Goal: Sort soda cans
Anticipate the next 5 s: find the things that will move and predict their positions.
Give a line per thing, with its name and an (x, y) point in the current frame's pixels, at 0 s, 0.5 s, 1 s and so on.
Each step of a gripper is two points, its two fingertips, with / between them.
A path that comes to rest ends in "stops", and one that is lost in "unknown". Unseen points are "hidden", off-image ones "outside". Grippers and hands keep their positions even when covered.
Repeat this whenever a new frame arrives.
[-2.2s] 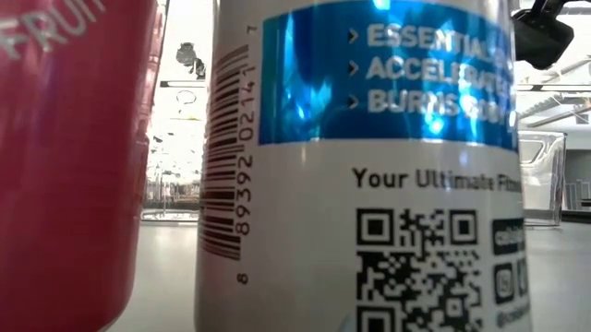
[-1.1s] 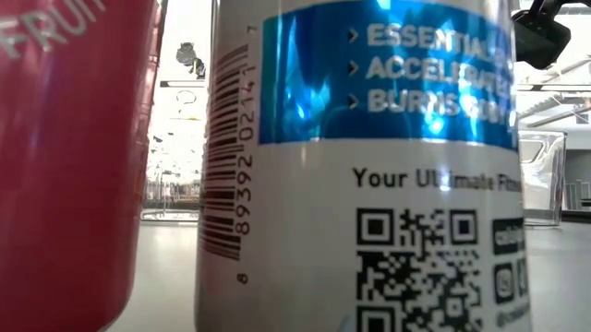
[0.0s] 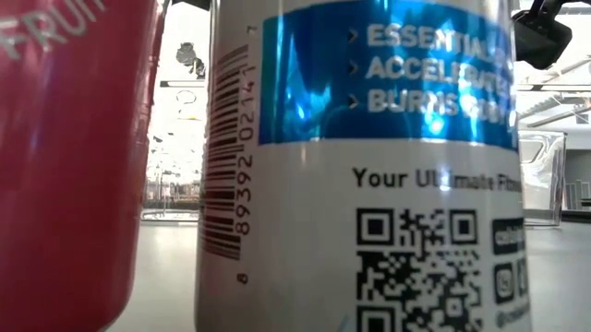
robot's left gripper: (295, 165)/(300, 160) (298, 164)/(303, 160) (294, 165)/(302, 160) (291, 163)/(297, 159) (280, 139)/(286, 132) (265, 72)/(279, 54) (187, 33)/(212, 14) (9, 5)/outside outside outside outside

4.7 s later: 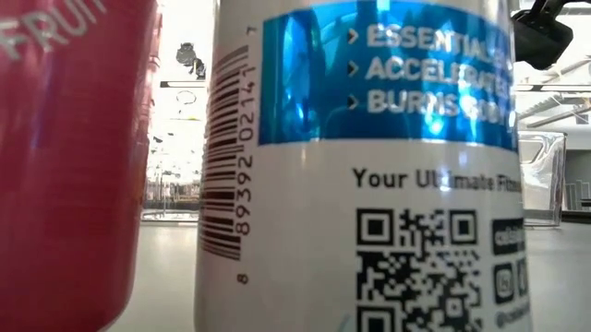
robot's left gripper: outside outside outside outside outside outside outside (118, 8)/outside (182, 67)/(186, 54) (224, 123)/(223, 119) (234, 136)/(235, 131)

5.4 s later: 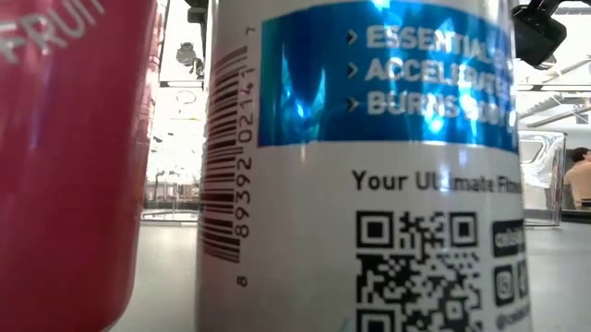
robot's left gripper: (232, 136)/(236, 131) (233, 136)/(237, 131) (230, 146)/(235, 141) (229, 152)/(235, 147) (220, 149)/(226, 143) (208, 104)/(217, 94) (182, 62)/(202, 39) (169, 40)/(198, 1) (178, 17)/outside (183, 25)/outside (206, 23)/outside

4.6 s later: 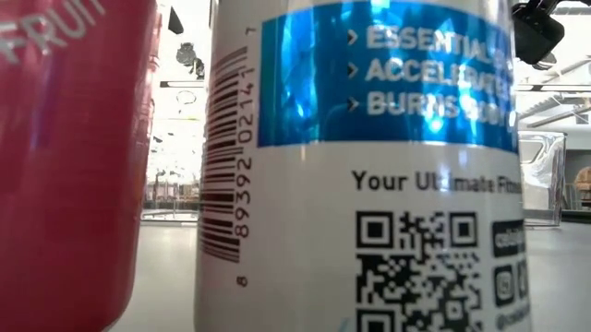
robot's left gripper: (191, 28)/outside (209, 20)/outside (210, 22)/outside outside outside outside outside outside outside outside outside
robot's right gripper: outside/(474, 59) outside/(477, 61) outside/(477, 60) outside/(477, 60) outside/(477, 60) outside/(477, 60) outside/(479, 66) (507, 1)/(481, 68) (510, 13)/(484, 75) (513, 24)/(486, 80) (513, 25)/(487, 81)

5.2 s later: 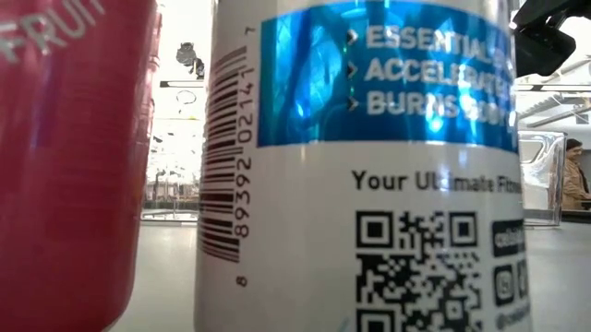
white can with blue band: (363, 164) (363, 164) (366, 164) (366, 164) (366, 164) (380, 157) (397, 148) (388, 105) (341, 9) (265, 24) (204, 66)
robot's left gripper: outside outside outside outside outside outside outside outside outside outside (212, 53)/(219, 40)

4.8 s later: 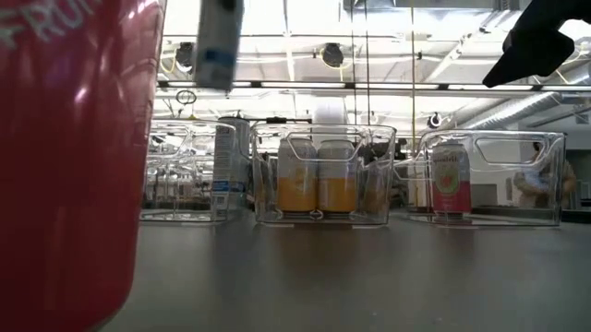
white can with blue band: (219, 32) (182, 116) (189, 148) (195, 163) (197, 166) (197, 166) (193, 166) (189, 167) stops
robot's left gripper: (234, 15)/(243, 1) (190, 102)/(203, 91) (197, 137)/(211, 131) (202, 151)/(217, 148) (202, 152)/(218, 148) (202, 149)/(219, 146) (199, 149)/(217, 147) (194, 150)/(212, 148) (190, 146)/(210, 141) (186, 106)/(205, 88) (178, 66)/(186, 29)
robot's right gripper: (513, 32)/(486, 83) (512, 31)/(487, 84) (497, 27)/(480, 80) stops

